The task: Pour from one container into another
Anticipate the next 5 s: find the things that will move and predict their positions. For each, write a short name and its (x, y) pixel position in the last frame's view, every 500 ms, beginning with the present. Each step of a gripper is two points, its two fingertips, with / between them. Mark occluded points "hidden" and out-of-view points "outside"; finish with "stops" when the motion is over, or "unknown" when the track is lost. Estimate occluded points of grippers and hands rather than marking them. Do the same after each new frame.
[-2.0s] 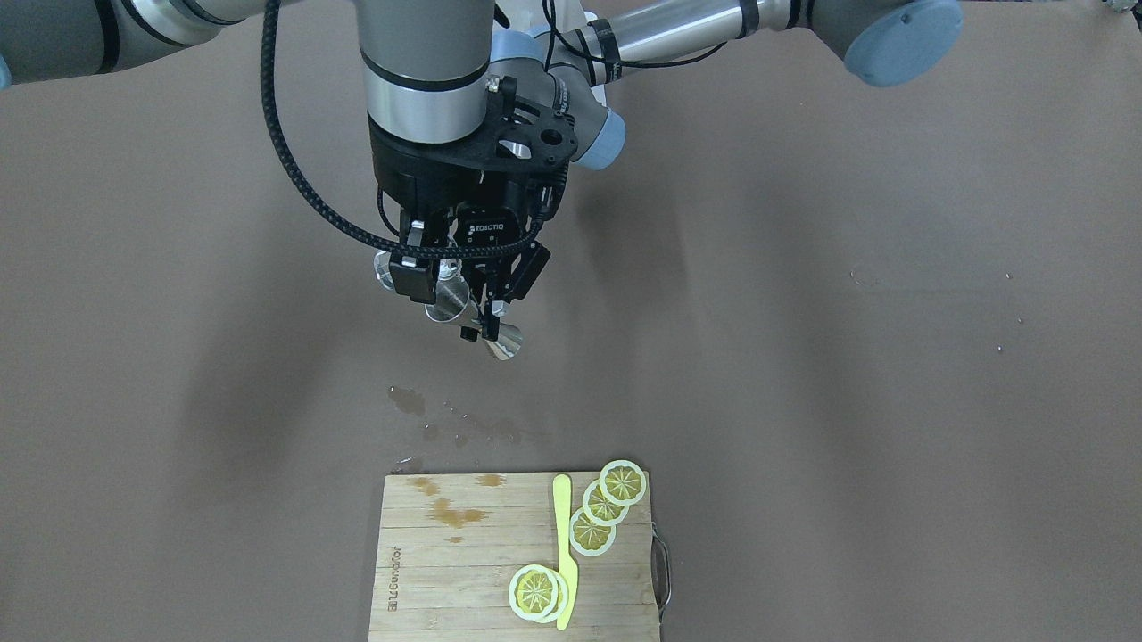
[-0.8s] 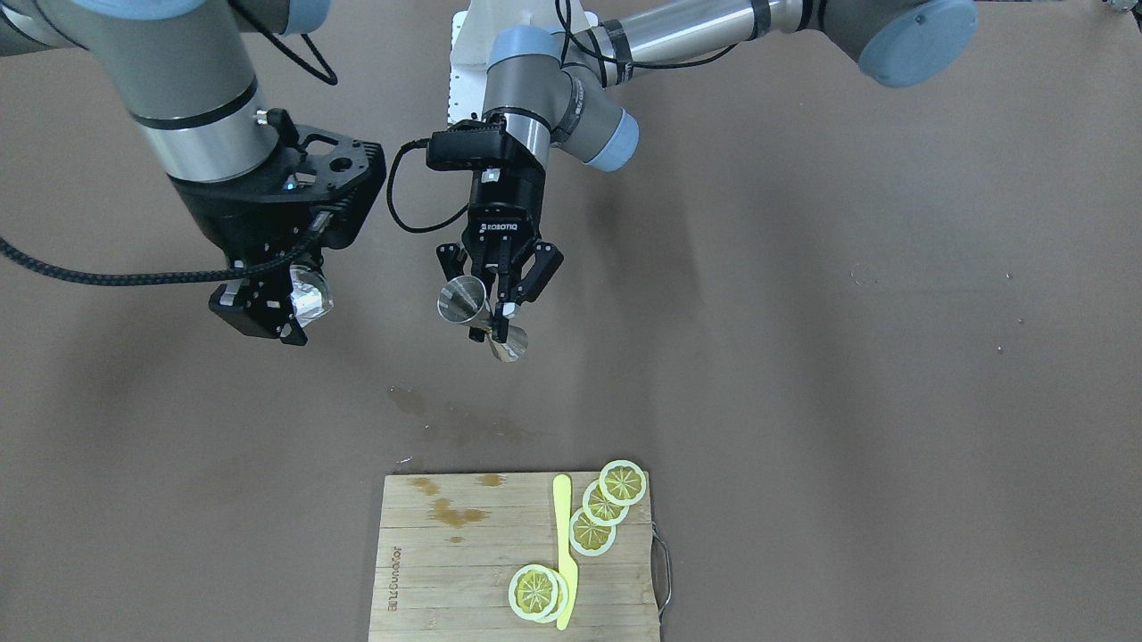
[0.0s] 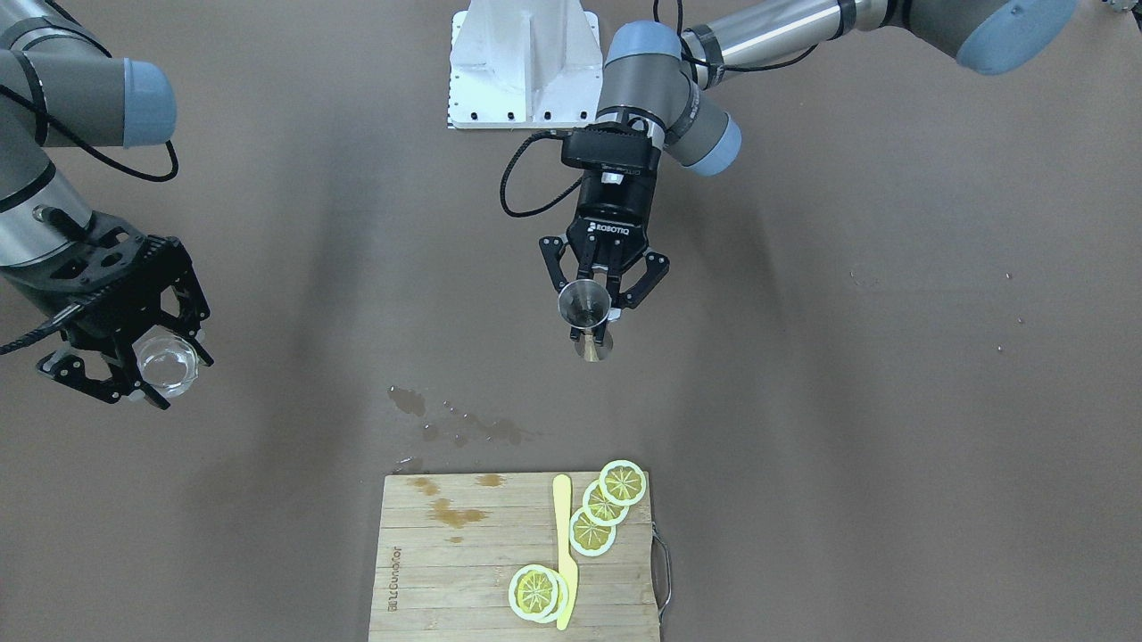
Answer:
small clear glass cup: (166, 366) (112, 381) (69, 395) (49, 402) (75, 400) (129, 392) (164, 386) stops
steel double-cone jigger: (587, 317) (684, 296) (778, 276) (863, 258) (902, 243) (911, 230) (916, 223) (913, 228) (912, 233) (910, 239) (905, 241)
robot's left gripper: (597, 344)/(578, 341) (690, 323)/(671, 320) (785, 303)/(766, 300) (869, 284)/(850, 281) (925, 265)/(907, 264) (931, 246)/(914, 246) (919, 243)/(904, 243) (918, 247)/(903, 247) (917, 254)/(902, 254) (912, 257)/(898, 257) (906, 259)/(892, 259)
robot's right gripper: (205, 366)/(167, 404) (153, 387)/(108, 417) (101, 404)/(56, 429) (67, 407)/(20, 429) (126, 413)/(84, 435) (190, 400)/(152, 422) (196, 393)/(159, 416) (192, 390)/(155, 413) (192, 388)/(155, 410) (200, 376)/(144, 410) (196, 358)/(130, 400)

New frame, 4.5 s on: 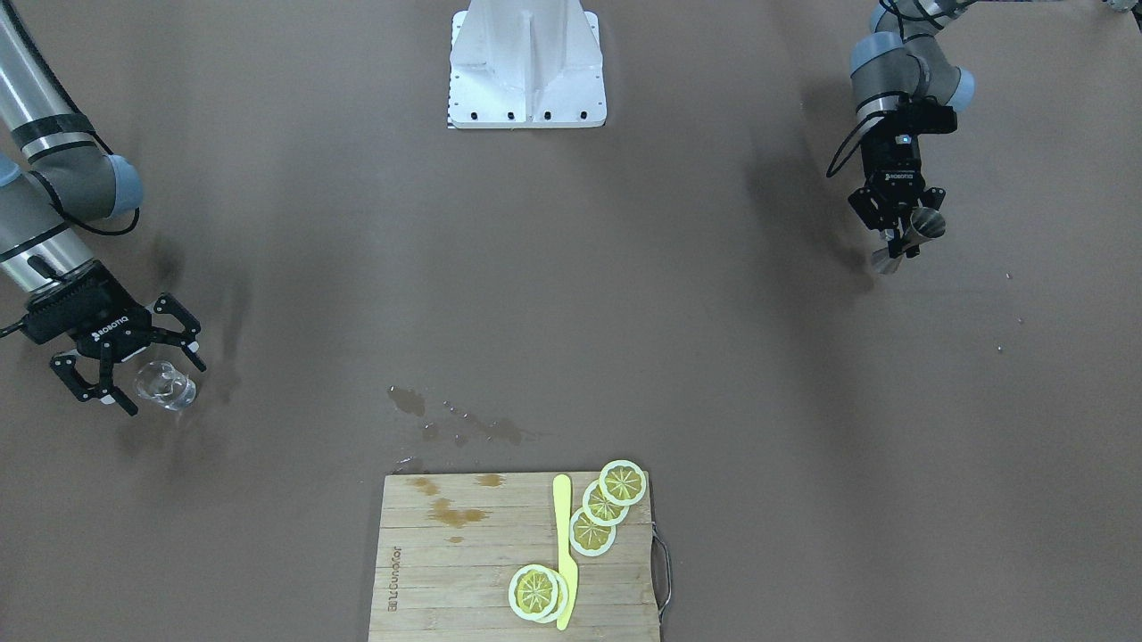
steel double-cone jigger: (910, 239) (905, 241) (901, 244) (896, 246) (893, 249) stops
robot's left gripper: (912, 257)/(898, 257) (906, 259)/(892, 259) (902, 261)/(889, 261) (902, 261)/(888, 261) (900, 262)/(887, 262) (899, 262)/(879, 262) (901, 261)/(876, 261) (914, 255)/(861, 254) (914, 251)/(858, 250) (922, 235)/(863, 235) (935, 228)/(874, 228)
robot's right gripper: (200, 375)/(144, 410) (195, 358)/(130, 400) (75, 338)/(3, 379) outside outside outside outside outside outside outside outside

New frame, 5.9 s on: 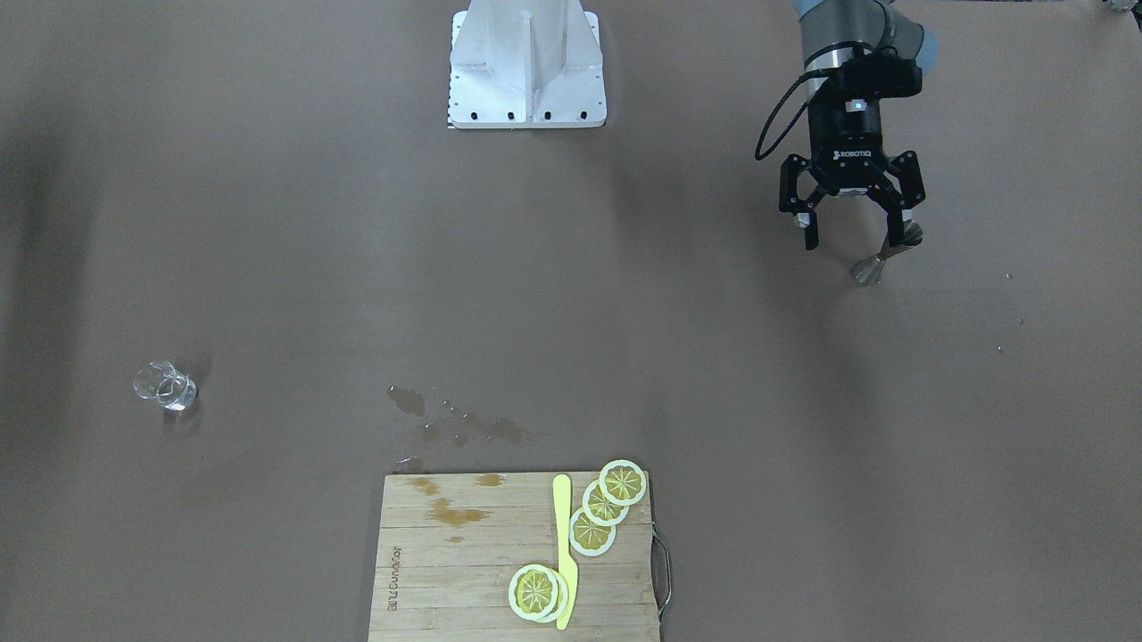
robot's left gripper: (896, 245)/(818, 248) (795, 269)/(704, 273) (739, 284)/(646, 285) (741, 305)/(655, 295) (800, 318)/(713, 297) (976, 330)/(883, 300) (1140, 302)/(1051, 276) outside outside outside outside

